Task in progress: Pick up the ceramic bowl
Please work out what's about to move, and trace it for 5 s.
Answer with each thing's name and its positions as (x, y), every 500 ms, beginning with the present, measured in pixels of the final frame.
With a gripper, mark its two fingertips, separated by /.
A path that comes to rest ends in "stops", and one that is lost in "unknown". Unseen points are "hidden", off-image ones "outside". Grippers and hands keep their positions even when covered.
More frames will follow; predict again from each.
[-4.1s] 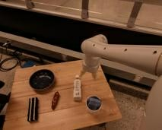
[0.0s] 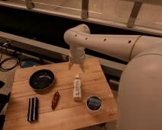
robot's right gripper: (70, 70)/(85, 72) (66, 67)/(81, 69) (62, 63)/(77, 64) (60, 62)/(75, 63) (52, 61)/(67, 63) (50, 60)/(65, 62) (48, 61)/(62, 62) (45, 63)/(59, 64) (43, 66)/(57, 67) (42, 69)/(55, 69) (41, 71)/(54, 71)

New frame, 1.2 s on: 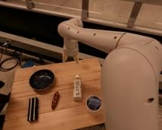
robot's right gripper: (63, 63)/(77, 64) (57, 60)/(71, 62) (52, 60)/(66, 61) (49, 62)/(63, 63) (47, 62)/(61, 63) (44, 64)/(58, 65) (42, 67)/(55, 67) (41, 70)/(54, 70) (42, 71)/(55, 72) (46, 74)/(58, 75) (47, 76)/(55, 76)

